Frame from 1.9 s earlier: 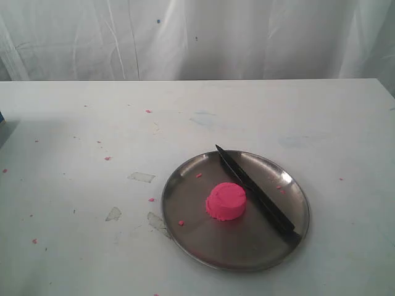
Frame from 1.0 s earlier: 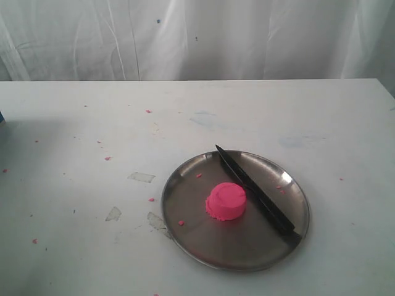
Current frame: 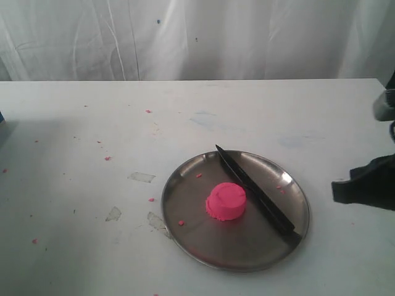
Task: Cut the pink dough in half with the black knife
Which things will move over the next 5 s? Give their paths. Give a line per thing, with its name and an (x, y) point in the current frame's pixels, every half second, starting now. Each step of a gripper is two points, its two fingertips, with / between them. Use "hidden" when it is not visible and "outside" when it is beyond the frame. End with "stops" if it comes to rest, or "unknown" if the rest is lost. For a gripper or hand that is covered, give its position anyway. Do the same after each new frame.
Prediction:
black knife: (255, 188) (255, 188) (255, 188) (255, 188) (255, 188) (257, 186) (272, 195) (284, 210) (281, 219) (280, 222) (280, 222)
robot's right gripper: (350, 181)/(350, 181) (331, 212)/(331, 212) (287, 193)/(290, 191) (272, 197)/(295, 185) (260, 217)/(281, 206) (267, 220)/(279, 213) (289, 211)/(302, 202) (300, 237)/(313, 228) (301, 254)/(313, 246) (298, 254)/(319, 241) (333, 220)/(358, 220)

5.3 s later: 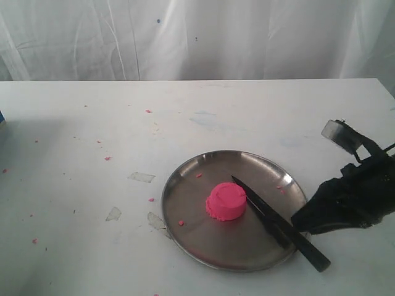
black knife: (280, 222) (280, 222) (280, 222) (279, 223) (278, 223) (280, 223) (284, 218) (268, 197) (252, 176) (242, 169) (243, 181)
robot's right gripper: (290, 228)/(304, 232) (311, 221)/(331, 228) (297, 233)/(315, 243) (292, 246)/(309, 256) (291, 254)/(306, 263) (294, 257)/(304, 263) (293, 256)/(301, 262) (287, 238)/(295, 240) (271, 211)/(279, 210) (258, 217)/(266, 215) (271, 230)/(281, 226)

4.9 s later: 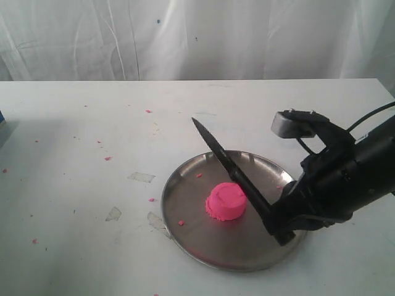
black knife: (240, 179) (255, 186) (269, 192) (280, 200) (278, 215) (279, 219) (280, 216) (279, 203) (285, 192) (271, 202) (260, 210)
robot's left gripper: outside (14, 112)/(17, 113) (103, 147)/(105, 149) (129, 146)/(131, 147) (130, 146)/(131, 147) (130, 146)/(131, 147) (130, 146)/(131, 147) (130, 146)/(131, 147) (141, 157)/(143, 159) (191, 180)/(192, 182) (195, 141)/(196, 142)
robot's right gripper: (264, 227)/(273, 224) (301, 237)/(311, 231) (298, 215)/(309, 209) (298, 209)/(309, 202) (300, 243)/(310, 236) (304, 260)/(314, 253) (302, 263)/(314, 255) (300, 242)/(310, 237) (312, 239)/(323, 233) (291, 251)/(300, 244) (290, 253)/(299, 246)

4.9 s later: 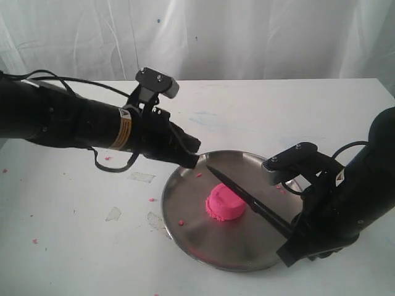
robot's left gripper: (197, 149)/(198, 150) (126, 131)/(128, 133) (214, 165)/(215, 167) (234, 152)/(235, 153) (231, 168)/(232, 169) (227, 172)/(229, 173) stops
robot's right gripper: (290, 254)/(299, 246) (288, 254)/(297, 246) (288, 253)/(297, 246) (289, 252)/(298, 245) (289, 252)/(298, 245) (289, 251)/(298, 244) (288, 255)/(297, 248) (287, 255)/(296, 248) (287, 257)/(296, 250) (287, 258)/(296, 251) (288, 263)/(297, 256)

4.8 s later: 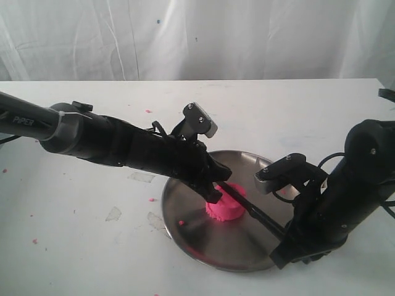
black knife: (257, 214) (256, 215) (255, 216) (255, 217) (255, 221) (255, 224) stops
robot's left gripper: (227, 174)/(228, 175) (227, 174)/(228, 175) (222, 172)/(224, 173) (221, 178)/(222, 179) (220, 182)/(221, 183) (219, 183)/(221, 185) (219, 184)/(221, 185) (216, 174)/(217, 175) (221, 150)/(222, 151) (210, 86)/(211, 87) outside
robot's right gripper: (288, 259)/(297, 252) (288, 264)/(297, 257) (288, 264)/(297, 258) (287, 265)/(297, 258) (287, 266)/(297, 259) (287, 269)/(296, 263) (286, 273)/(295, 267) stops

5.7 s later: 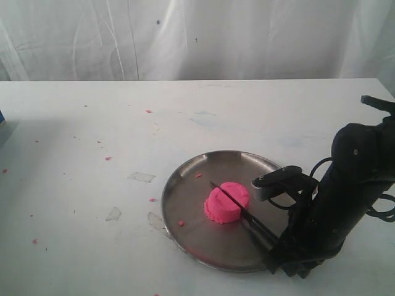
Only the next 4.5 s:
black knife: (256, 226) (256, 226) (256, 226) (256, 226) (256, 226) (257, 226) (264, 224) (265, 222) (260, 224) (245, 236)
robot's left gripper: outside (45, 233)/(48, 233) outside outside outside outside stops
robot's right gripper: (284, 274)/(294, 268) (285, 275)/(294, 269) (284, 275)/(294, 269) (284, 274)/(294, 269) (284, 274)/(294, 268) (285, 273)/(295, 268) (290, 270)/(300, 265) (290, 268)/(301, 263) (285, 270)/(296, 264) (275, 286)/(285, 279)

